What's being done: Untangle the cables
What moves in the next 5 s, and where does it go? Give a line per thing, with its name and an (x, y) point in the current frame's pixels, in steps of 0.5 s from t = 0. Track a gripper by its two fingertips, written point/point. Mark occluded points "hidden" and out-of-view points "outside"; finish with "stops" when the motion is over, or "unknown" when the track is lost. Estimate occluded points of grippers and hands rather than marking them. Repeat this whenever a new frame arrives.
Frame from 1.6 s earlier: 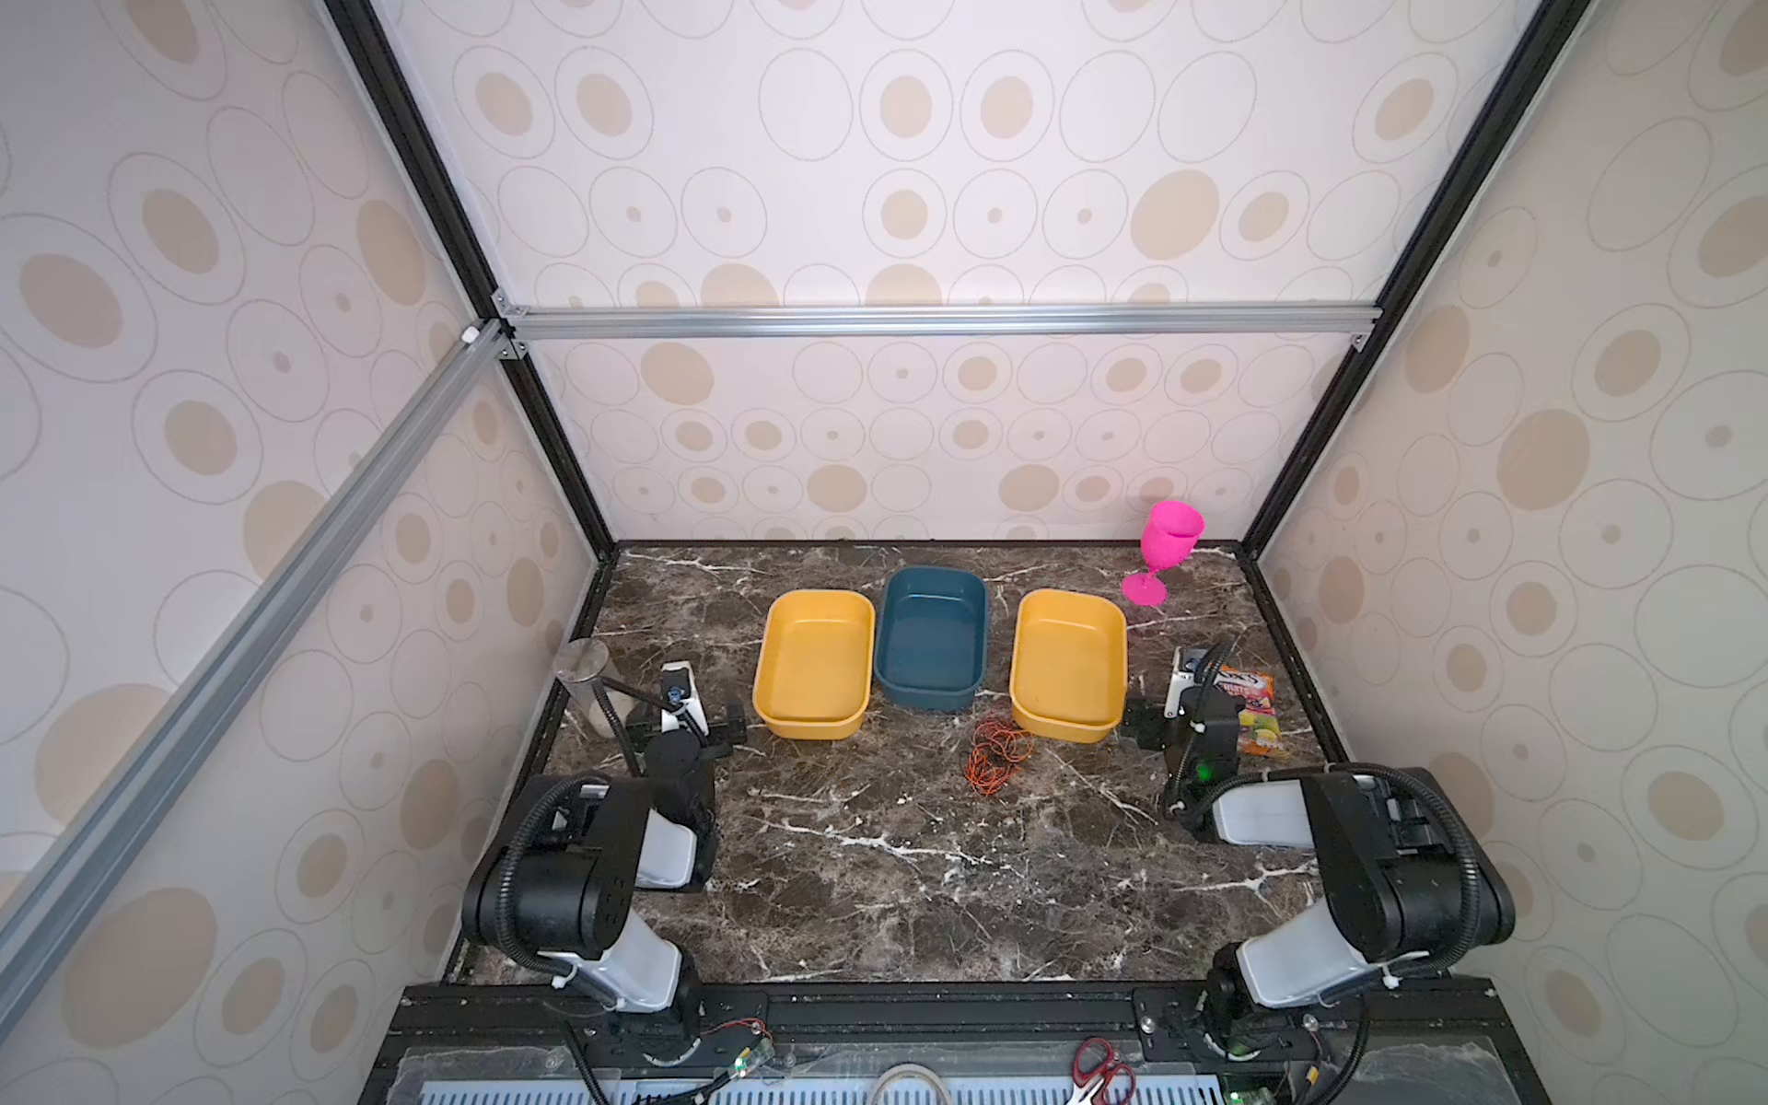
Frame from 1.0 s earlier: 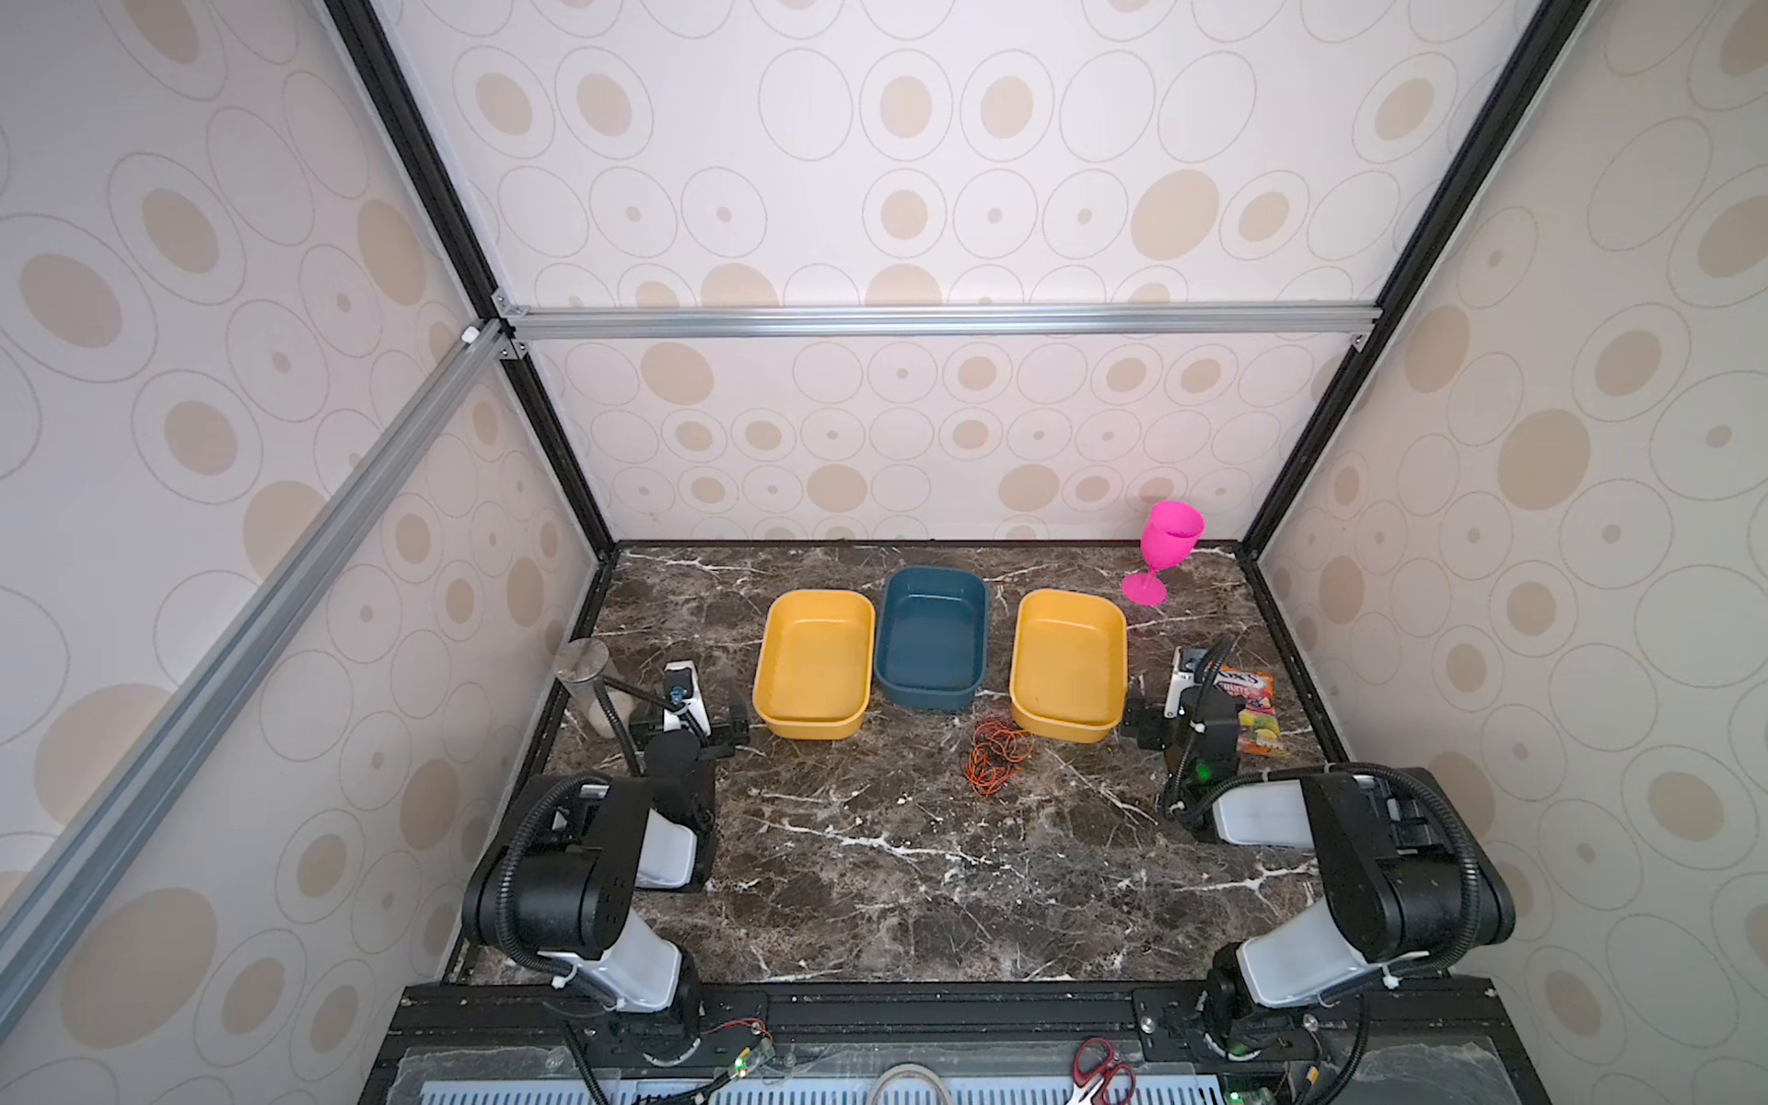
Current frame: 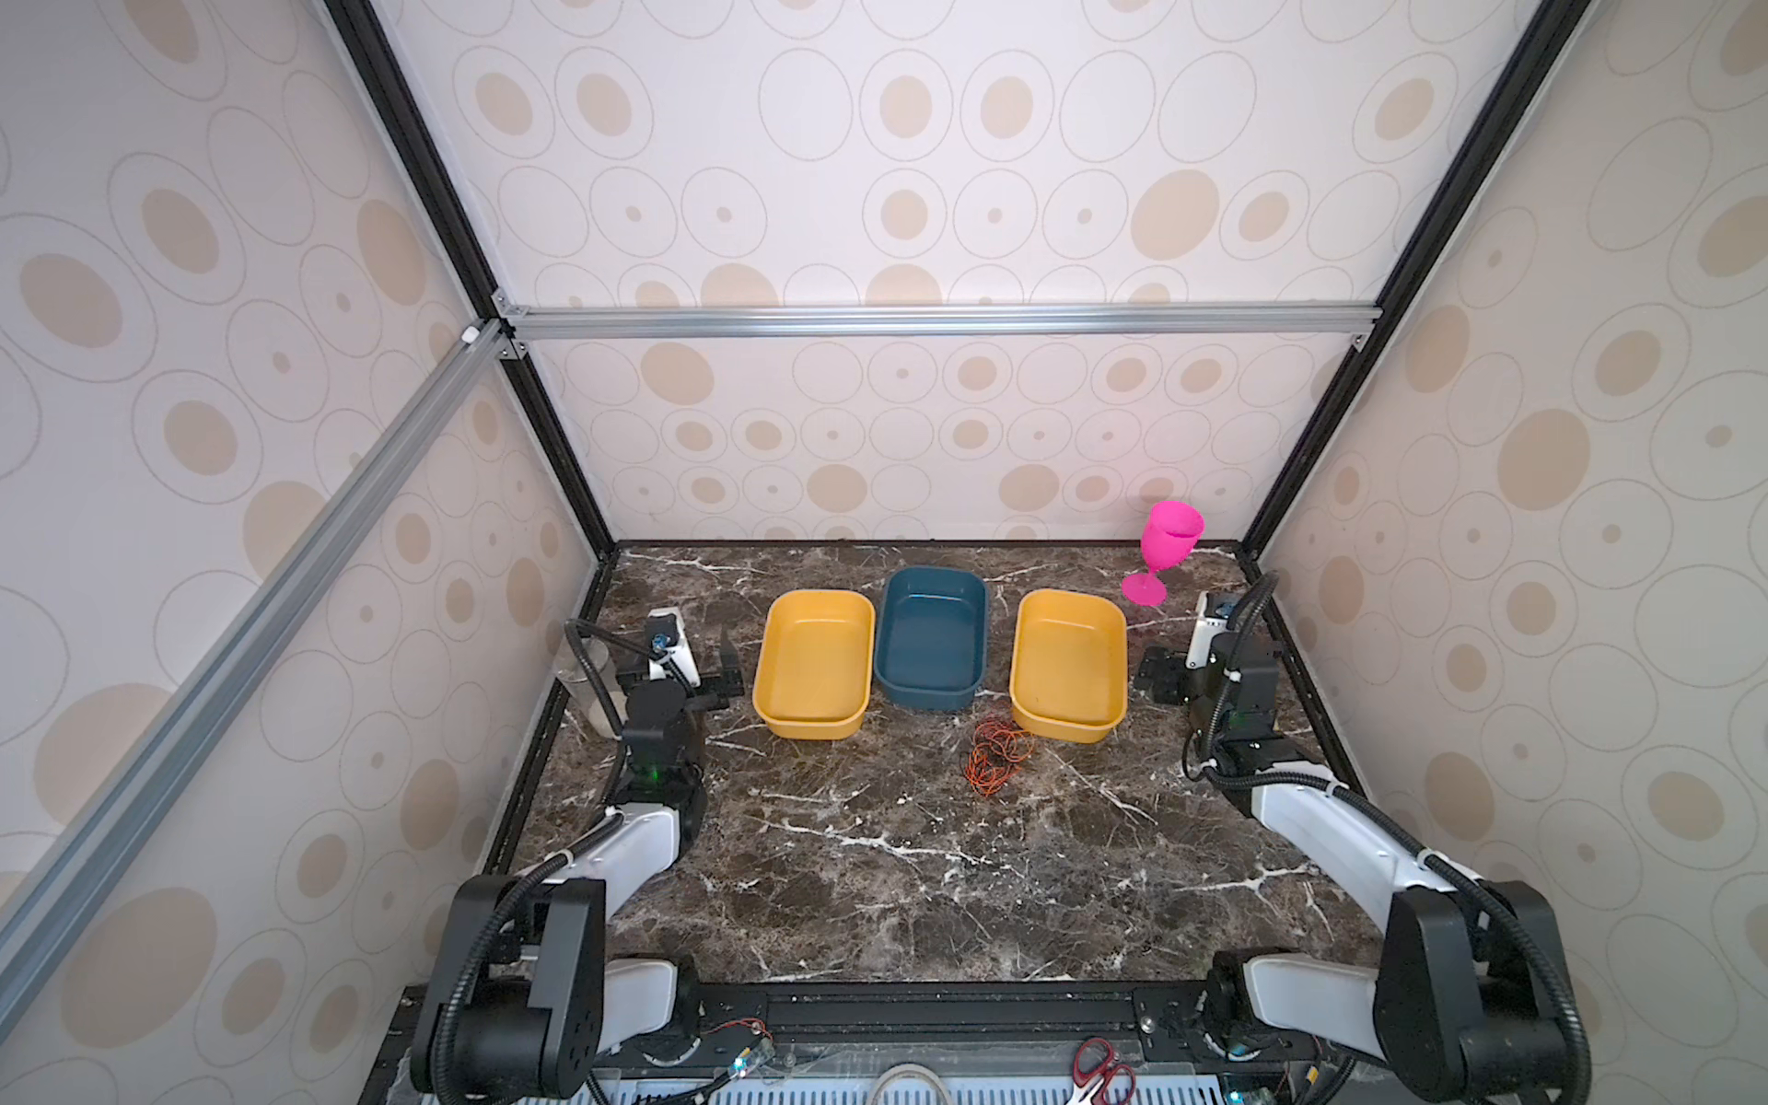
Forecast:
orange cable: (989, 762) (986, 766) (982, 768) (973, 770) (959, 779) (945, 793) (945, 798) (950, 803) (955, 809) (930, 798) (927, 795)
orange cable: (992, 762) (989, 766) (984, 768) (974, 770) (959, 782) (945, 798) (947, 804) (954, 809) (960, 817) (933, 801) (932, 799)
black cable: (997, 754) (994, 757) (990, 760) (979, 762) (967, 771) (953, 782) (953, 787) (958, 792) (962, 798) (941, 787) (939, 786)
robot's left gripper: (651, 639)/(723, 631) (725, 642)/(787, 638) (792, 686)/(848, 688) (812, 699)/(864, 703) (839, 714)/(884, 725) (889, 764)/(920, 780) (909, 771)/(923, 778) (914, 757)/(915, 757) (895, 744)/(896, 744) (879, 741)/(880, 741) (877, 738)/(877, 738)
robot's right gripper: (1148, 637)/(1218, 645) (1052, 690)/(1110, 698) (979, 744)/(1024, 756) (989, 753)/(993, 753) (962, 764)/(964, 763) (943, 777)/(945, 776) (945, 788)/(946, 787) (952, 790)/(954, 789) (966, 804)/(982, 797) (960, 805)/(986, 795) (927, 797)/(944, 792)

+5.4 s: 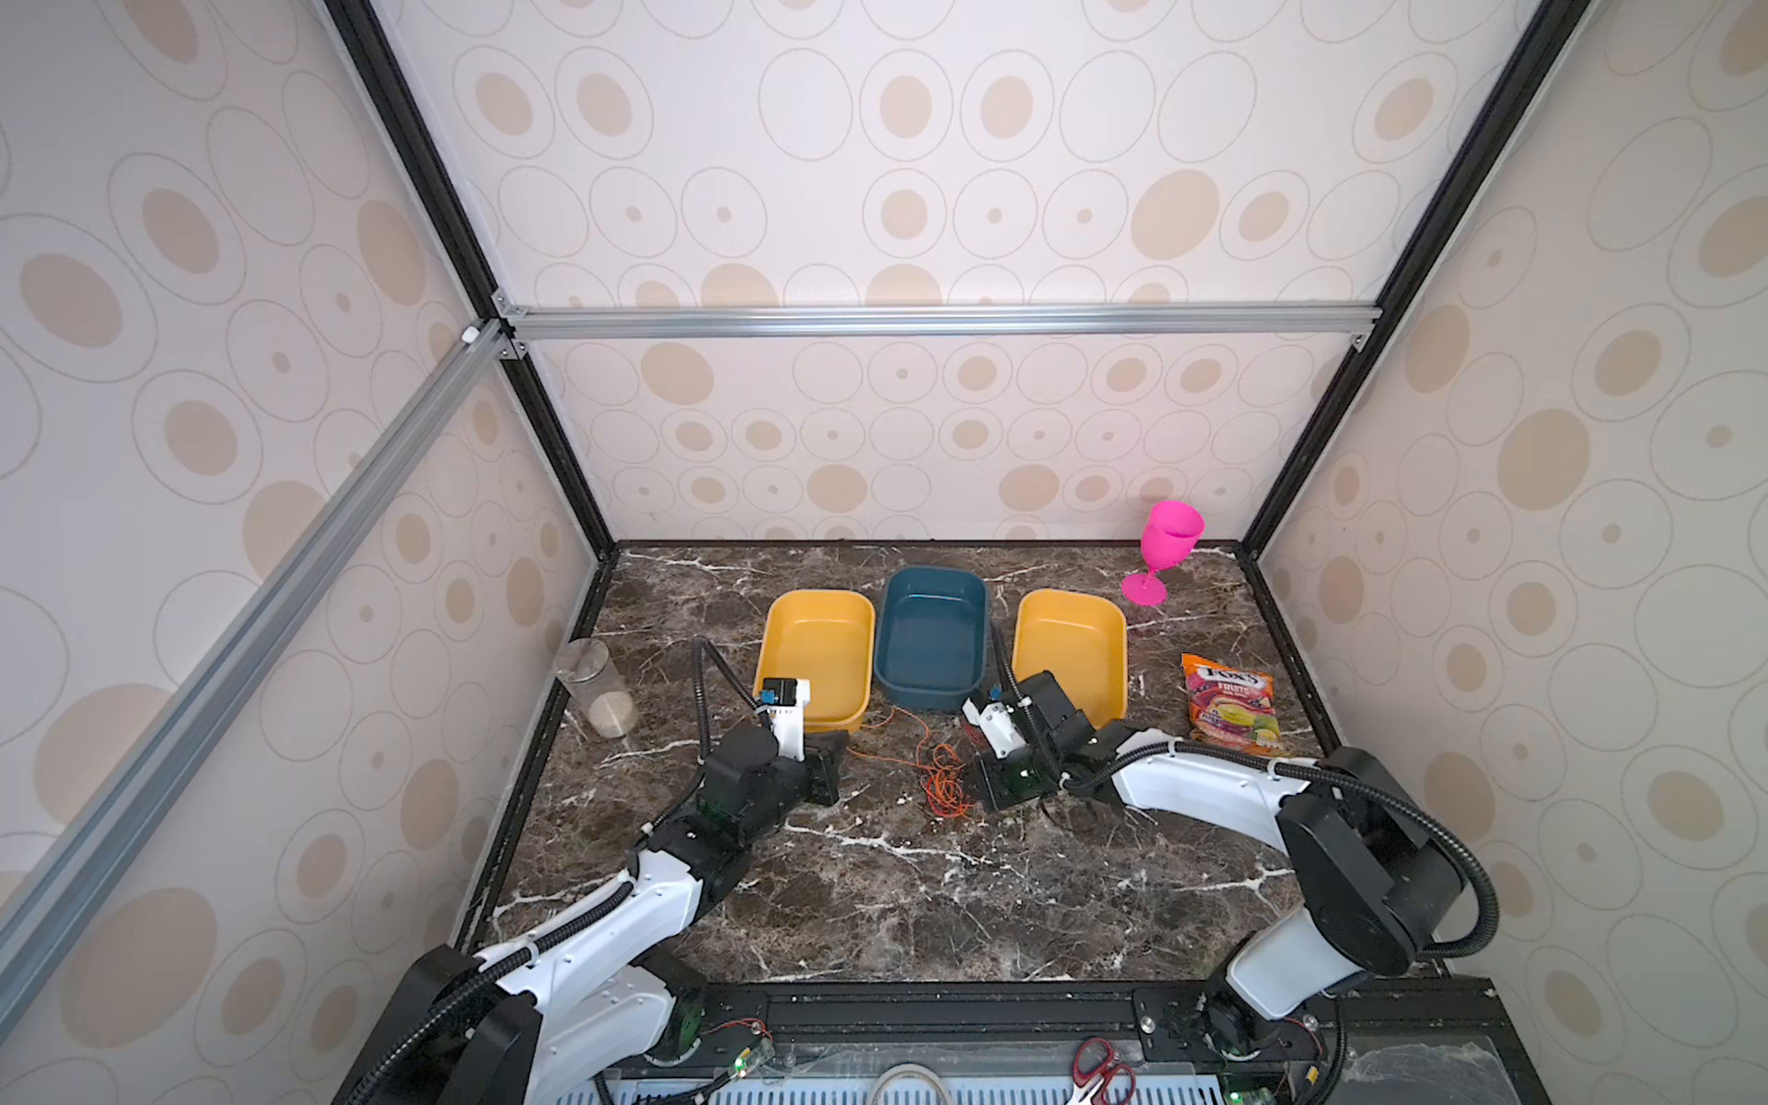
robot's left gripper: (843, 734)/(844, 734) (817, 745)/(819, 745) (813, 779)/(831, 777) (856, 756)/(882, 756) (903, 764)/(927, 765) (922, 770)/(937, 768) (919, 764)/(934, 761) (923, 754)/(939, 750) (924, 771)/(932, 769) (920, 766)/(922, 766) (917, 739)/(918, 739)
robot's right gripper: (964, 784)/(966, 784) (974, 810)/(975, 809) (969, 803)/(970, 803) (969, 806)/(971, 806) (966, 809)/(967, 808) (963, 808)/(964, 807) (961, 805)/(963, 805) (962, 808)/(964, 807) (958, 808)/(960, 807) (973, 805)/(975, 804) (983, 814)/(995, 806)

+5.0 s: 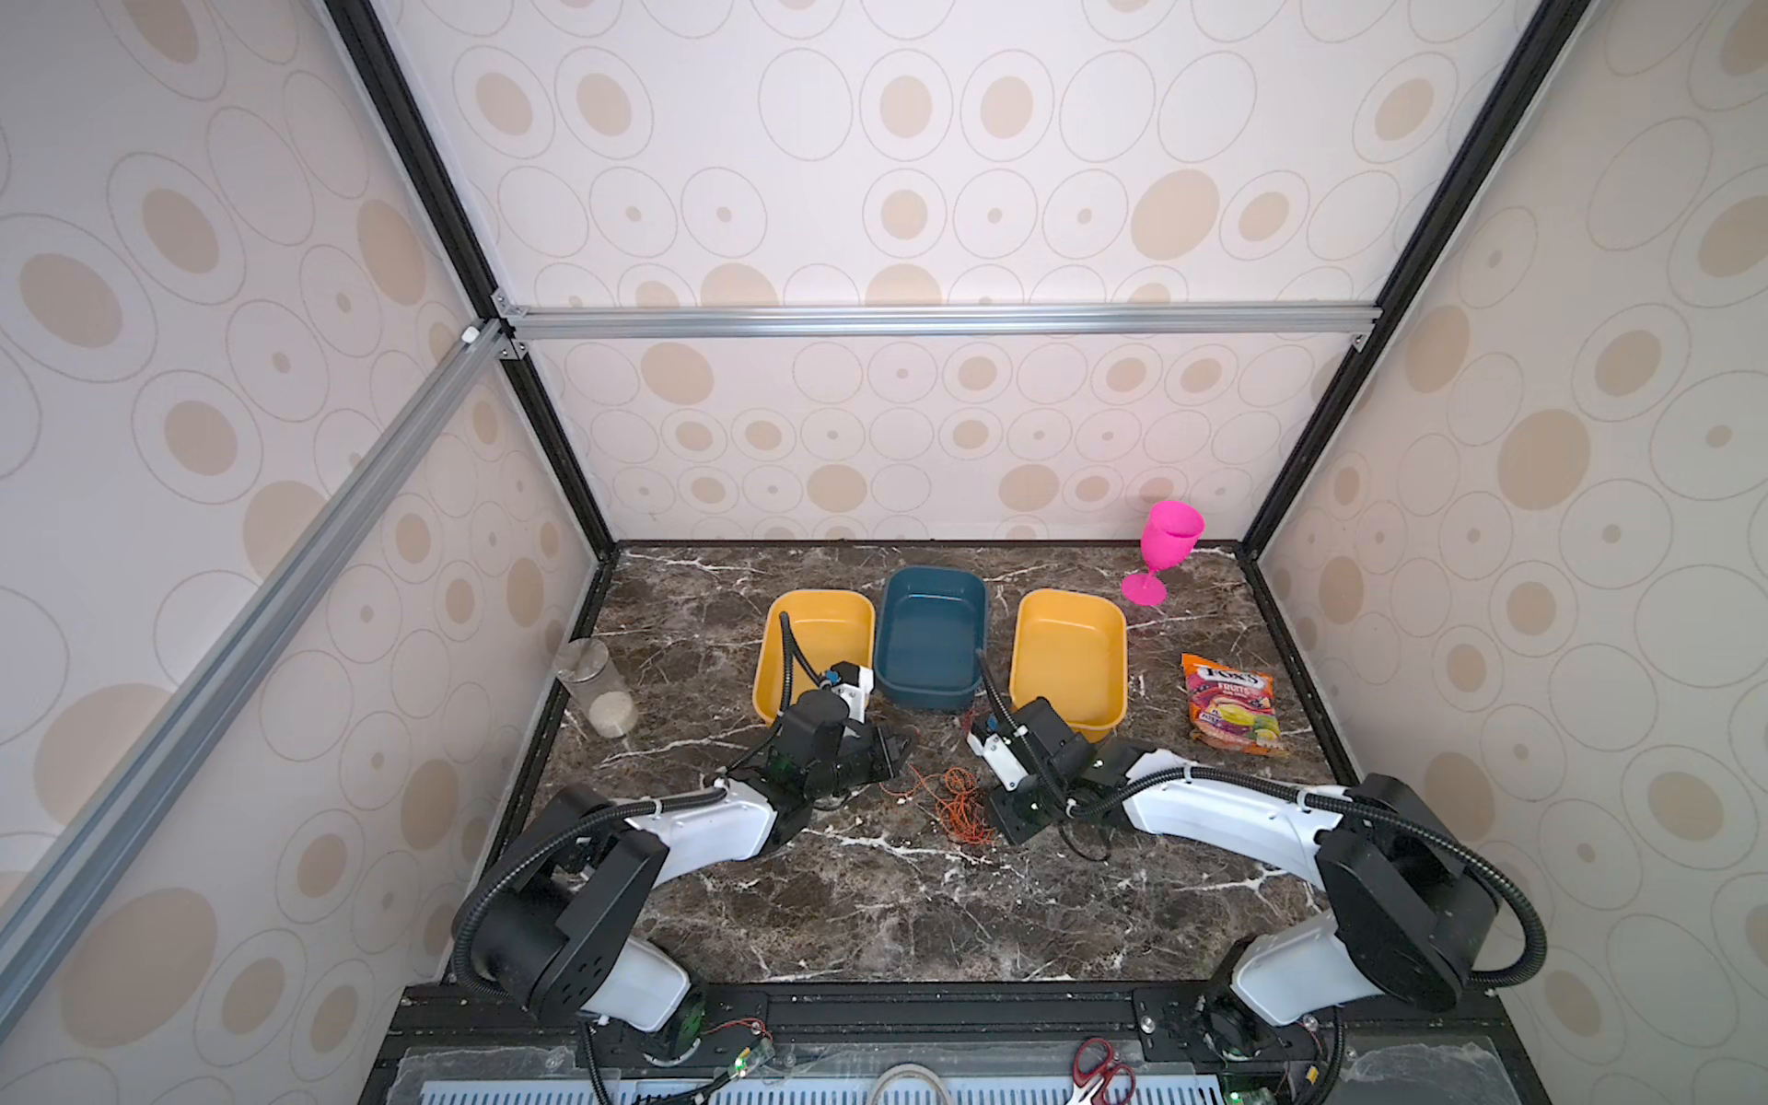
orange cable: (964, 812) (986, 813) (999, 814) (988, 827) (988, 835) (980, 825) (965, 805) (958, 780) stops
robot's left gripper: (917, 740)/(918, 739) (880, 711)/(881, 710) (848, 726)/(849, 726) (835, 773)/(836, 773) (830, 775)/(831, 774) (823, 779)/(838, 774) (841, 753)/(868, 755) (892, 772)/(912, 780) (900, 775)/(921, 784) (910, 773)/(926, 779) (923, 759)/(924, 759)
robot's right gripper: (983, 814)/(995, 806) (1018, 808)/(1021, 807) (1026, 808)/(1028, 808) (972, 834)/(1006, 815) (965, 824)/(1001, 812) (985, 813)/(989, 811) (972, 801)/(975, 799) (963, 774)/(965, 773) stops

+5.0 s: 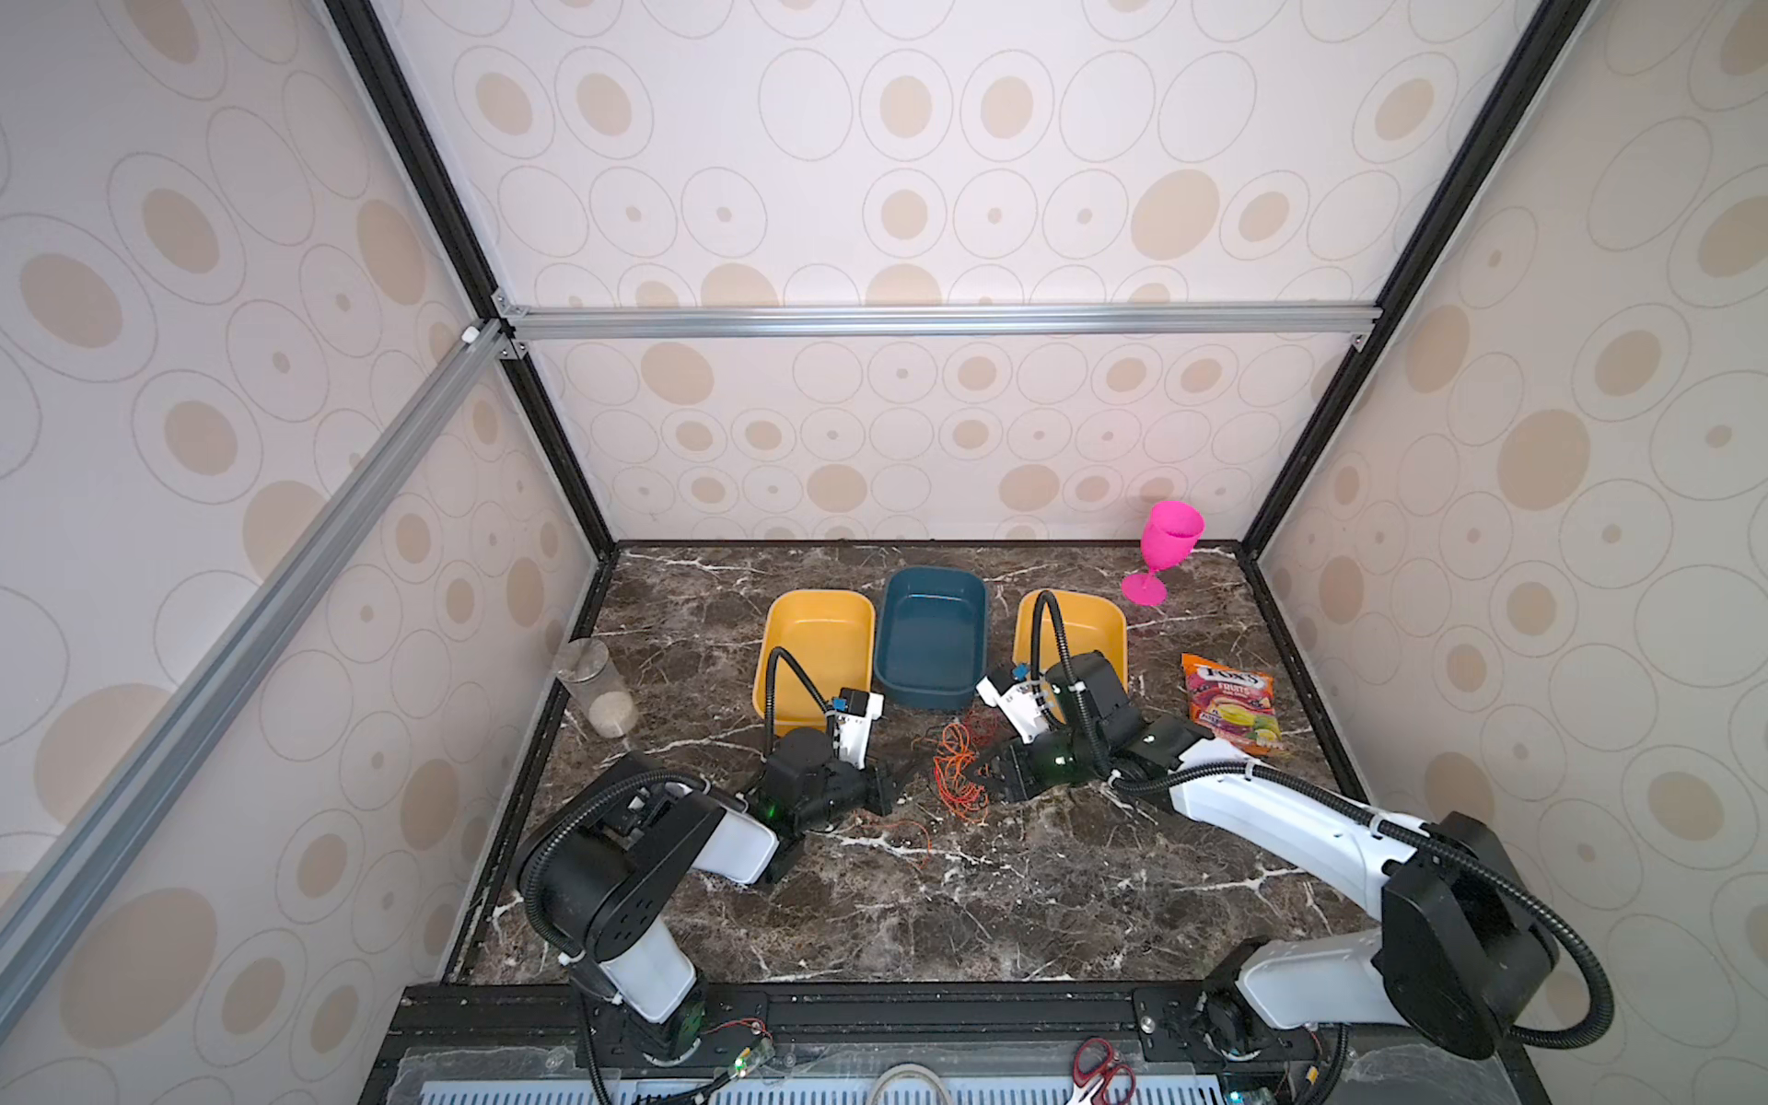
orange cable: (953, 773) (970, 773) (961, 770) (953, 766) (945, 762) (952, 764) (964, 765) (986, 765) stops
orange cable: (959, 776) (997, 790) (1005, 787) stops
black cable: (967, 773) (1000, 785) (1008, 784) (1017, 783) (1025, 782) (1018, 775) stops
robot's left gripper: (923, 759)/(924, 759) (904, 741)/(905, 742) (879, 737)/(881, 737) (849, 726)/(850, 726) (795, 726)/(797, 726) (806, 765)/(810, 765) (812, 761)/(840, 758) (920, 761)/(944, 769) (963, 786)/(980, 794) (970, 785)/(971, 785) (952, 798)/(953, 798)
robot's right gripper: (965, 770)/(968, 769) (1009, 789)/(1012, 788) (1028, 796)/(1045, 792) (1043, 803)/(1061, 799) (1067, 800)/(1075, 799) (1041, 802)/(1061, 799) (1022, 798)/(1049, 792) (1029, 782)/(1061, 779) (1024, 772)/(1066, 773) (1021, 758)/(1062, 765) (1005, 760)/(1043, 770)

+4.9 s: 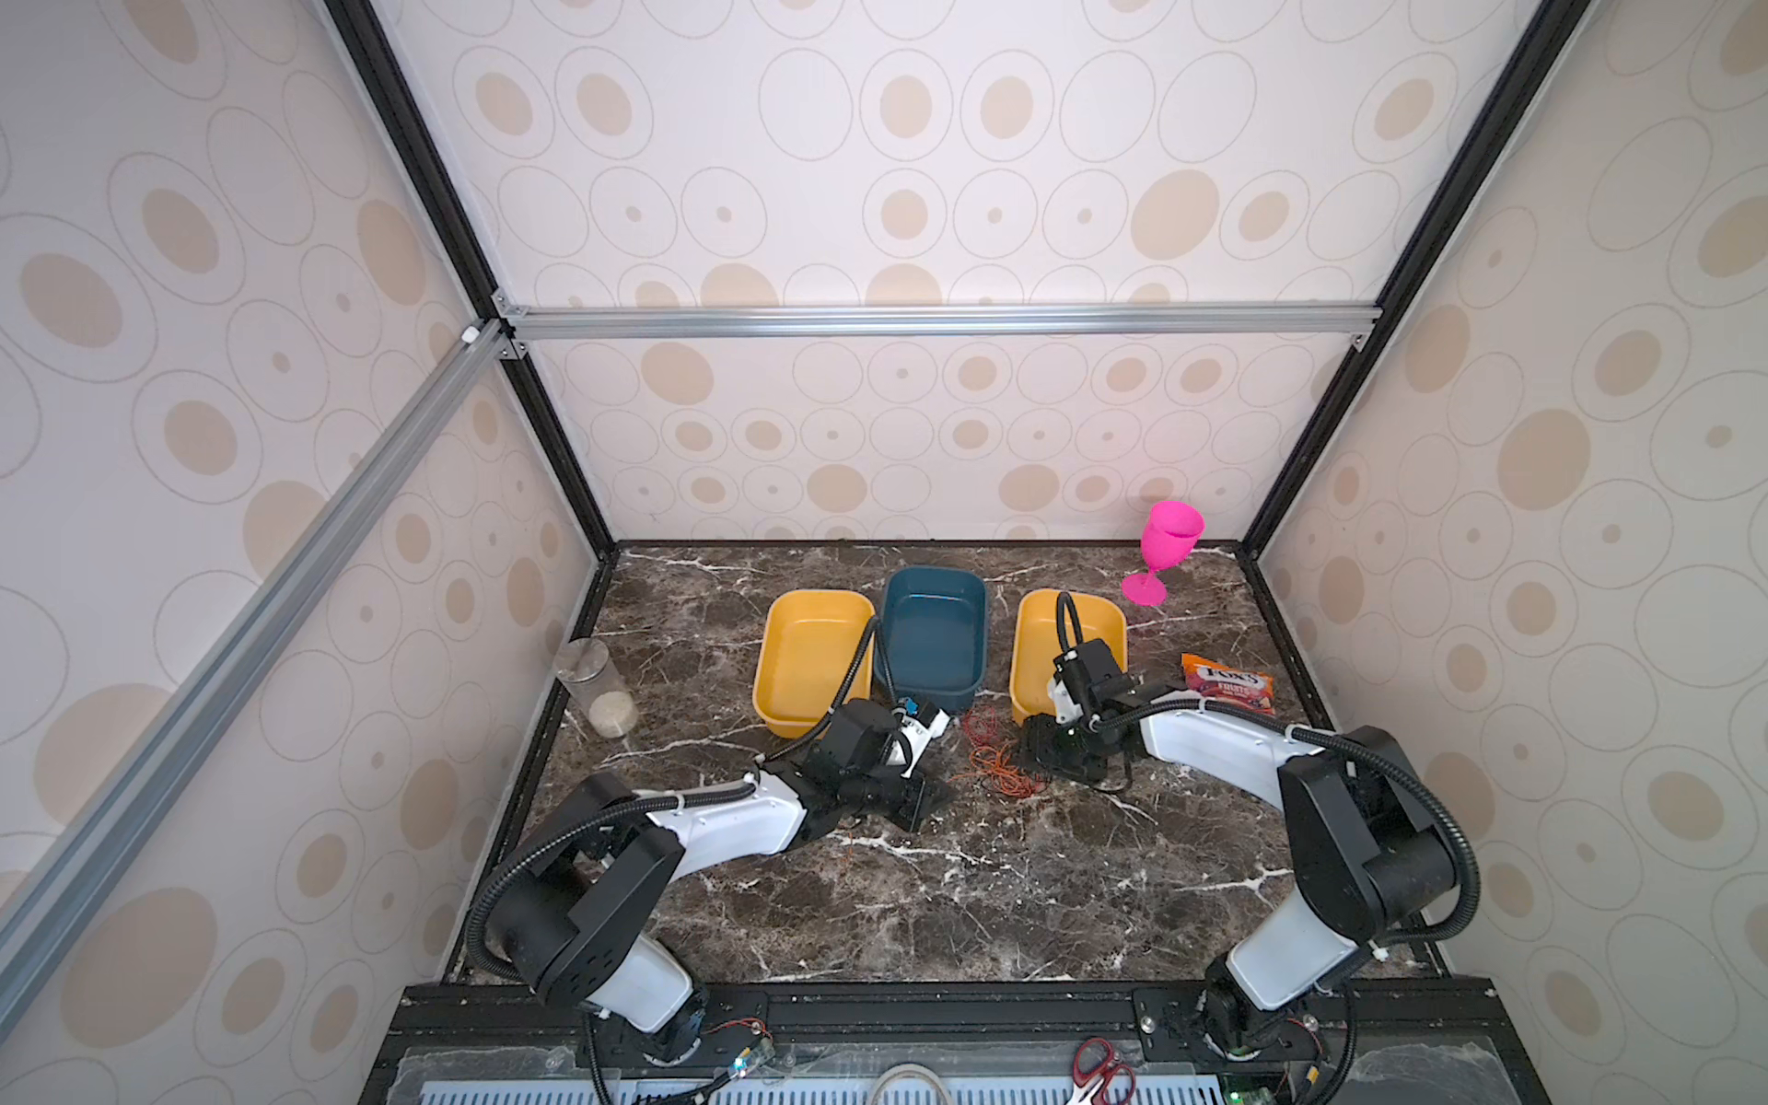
orange cable: (994, 768) (989, 776) (963, 779) (938, 787) (900, 781) (855, 748) (839, 700) (832, 675) (834, 583) (817, 540) (816, 611)
orange cable: (1008, 773) (1011, 781) (1027, 790) (1030, 800) (1034, 799) (1041, 800) stops
black cable: (1014, 771) (1016, 779) (1032, 787) (1036, 795) (1040, 796) stops
robot's left gripper: (954, 796)/(955, 797) (940, 764)/(941, 765) (883, 735)/(884, 735) (838, 718)/(839, 718) (819, 693)/(821, 693) (781, 668)/(782, 667) (786, 655)/(788, 655) (800, 608)/(802, 608) (783, 501)/(785, 501) (776, 420)/(778, 420) (768, 498)/(769, 498)
robot's right gripper: (1010, 756)/(1047, 767) (1026, 782)/(1032, 783) (1049, 782)/(1052, 782) (1048, 796)/(1061, 796) (1050, 809)/(1084, 807) (1065, 814)/(1103, 812) (1058, 804)/(1103, 801) (1040, 779)/(1086, 775) (1045, 775)/(1091, 771) (1047, 770)/(1092, 766) (1053, 783)/(1099, 780)

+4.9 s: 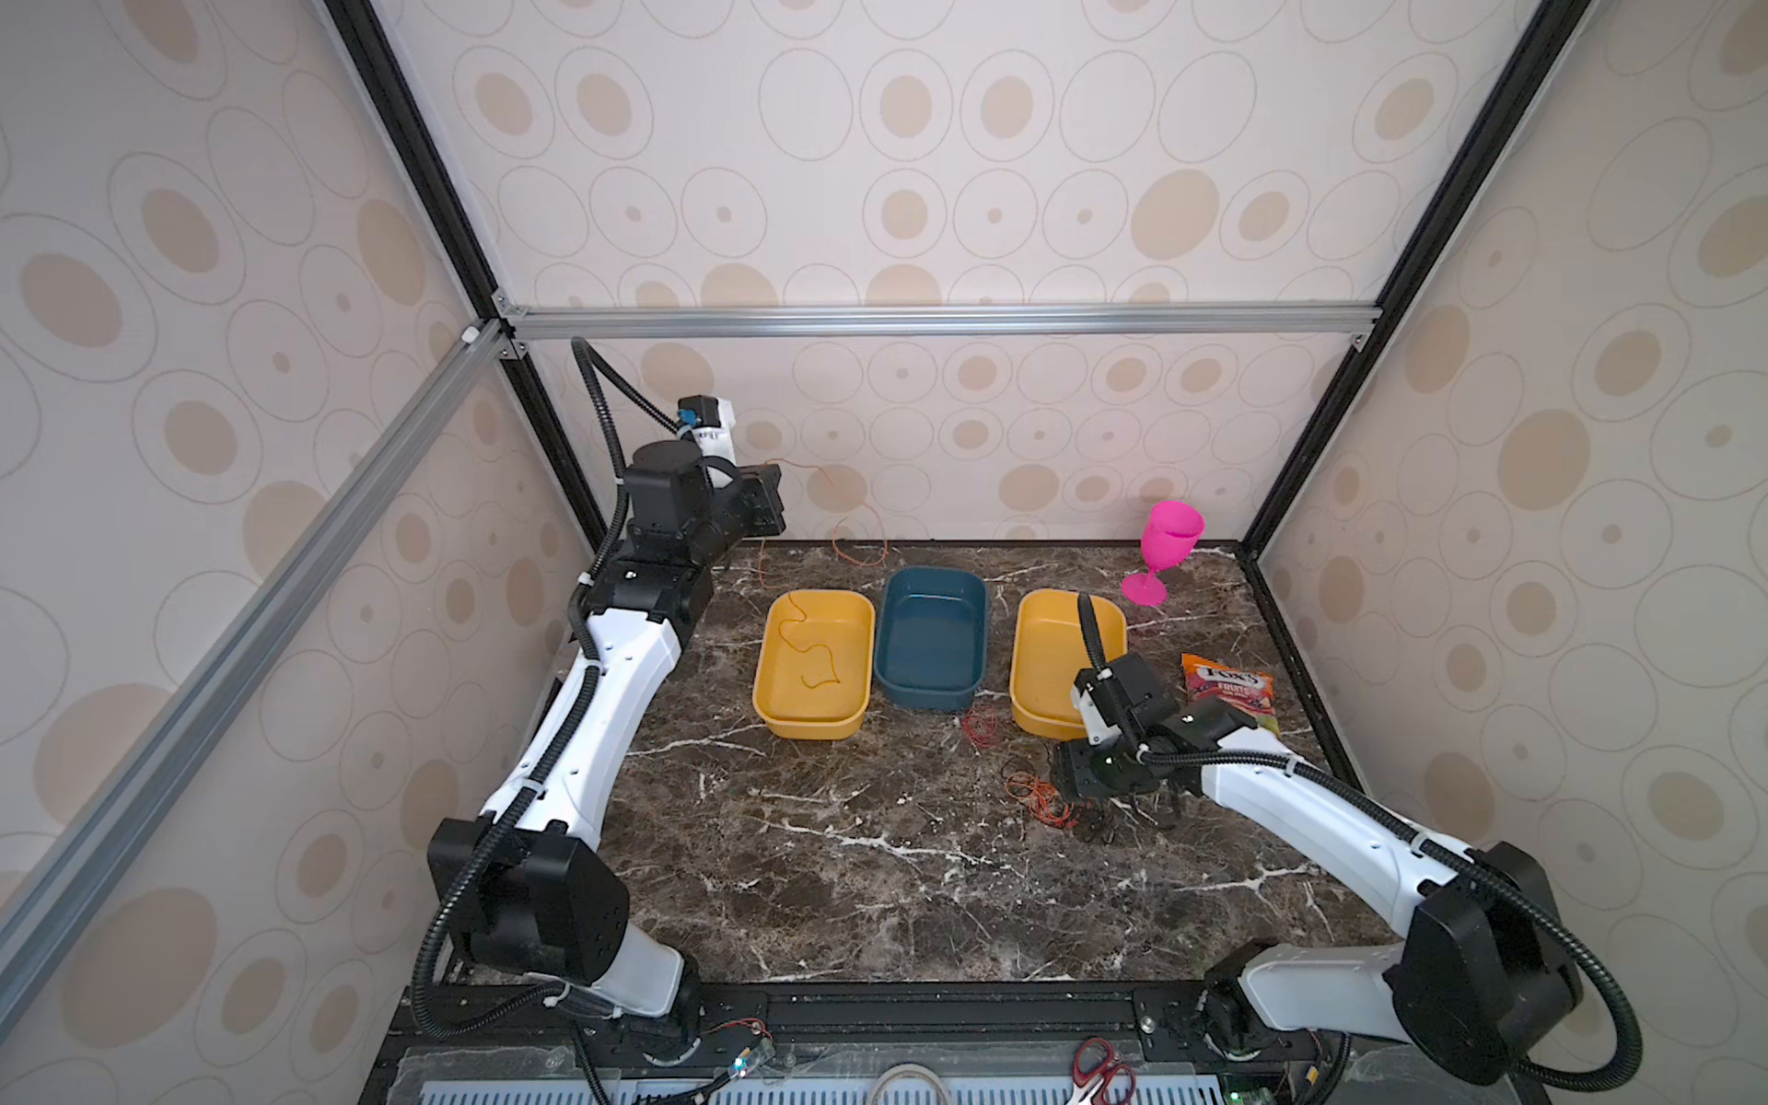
orange cable: (815, 602) (820, 633) (811, 662) stops
orange cable: (1050, 801) (1050, 801) (1050, 801) (1050, 801) (1050, 801) (1050, 801) (1050, 801) (1048, 801) (1027, 797) (1005, 799) (991, 799)
black cable: (1052, 798) (1052, 798) (1052, 798) (1052, 798) (1052, 798) (1052, 798) (1052, 798) (1051, 798) (1031, 797) (1014, 799) (1002, 799)
robot's left gripper: (773, 469)/(775, 469) (774, 528)/(776, 528) (768, 591)/(770, 590) (774, 604)/(775, 604) (821, 633)/(822, 632) (831, 651)/(847, 642) (806, 633)/(837, 623) (852, 658)/(884, 655) (898, 713)/(926, 712) (958, 748)/(980, 753) (963, 767)/(982, 772)
robot's right gripper: (1051, 778)/(1097, 774) (1051, 785)/(1095, 782) (1050, 790)/(1094, 788) (1047, 792)/(1090, 790) (1044, 795)/(1087, 793) (1044, 796)/(1087, 794) (1047, 789)/(1091, 788) (1046, 787)/(1085, 786) (1040, 783)/(1040, 783) (1004, 776)/(1005, 776) (990, 767)/(990, 767)

